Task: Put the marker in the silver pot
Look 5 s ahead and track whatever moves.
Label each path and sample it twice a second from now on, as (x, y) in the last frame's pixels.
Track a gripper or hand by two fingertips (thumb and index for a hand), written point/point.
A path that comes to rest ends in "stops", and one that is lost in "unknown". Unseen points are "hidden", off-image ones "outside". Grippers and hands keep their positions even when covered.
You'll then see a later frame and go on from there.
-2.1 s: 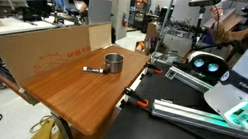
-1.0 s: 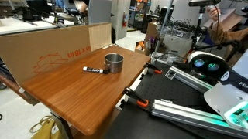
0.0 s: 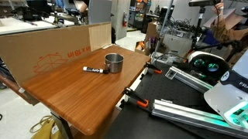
human hand: (221, 5)/(215, 5) (220, 5)/(214, 6) (216, 8)/(211, 9) (209, 19)/(203, 19) (201, 29)/(196, 30) outside outside outside outside outside outside
gripper: outside outside outside outside (138, 6)/(126, 1) (118, 15)/(103, 14) (104, 26)/(90, 29) (99, 41)/(86, 46) (104, 55)/(94, 63) (105, 61)/(97, 71) (102, 66)/(98, 72)

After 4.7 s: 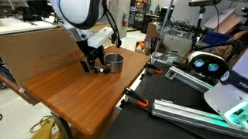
black and white marker: (96, 69) (97, 68) (95, 67) (90, 70) (83, 70) (85, 61) (99, 50) (107, 47) (113, 45) (113, 49) (111, 55)
human hand: outside outside outside outside outside (213, 36)/(207, 37) (215, 35)/(209, 36) (217, 38)/(212, 39) (219, 42)/(214, 44) (222, 44)/(216, 46) (223, 48)/(217, 49)
gripper: (104, 64)/(97, 73) (101, 67)/(99, 70) (98, 66)/(96, 69) (93, 70)/(91, 73) (87, 71)/(84, 74) (86, 60)/(83, 63) (98, 48)/(95, 51) (106, 44)/(103, 46) (111, 43)/(108, 45) (112, 48)/(109, 49) (108, 53)/(105, 55)

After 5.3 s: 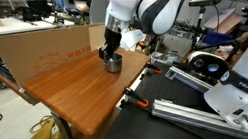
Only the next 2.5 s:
human hand: (224, 49)/(218, 50) (223, 48)/(217, 49) (224, 46)/(217, 47) (222, 37)/(215, 37) (221, 34)/(214, 34) (221, 31)/(215, 31)
gripper: (108, 57)/(106, 59) (111, 58)/(105, 63) (112, 57)/(105, 63) (106, 53)/(98, 57) (104, 49)/(96, 52) (107, 44)/(98, 46)

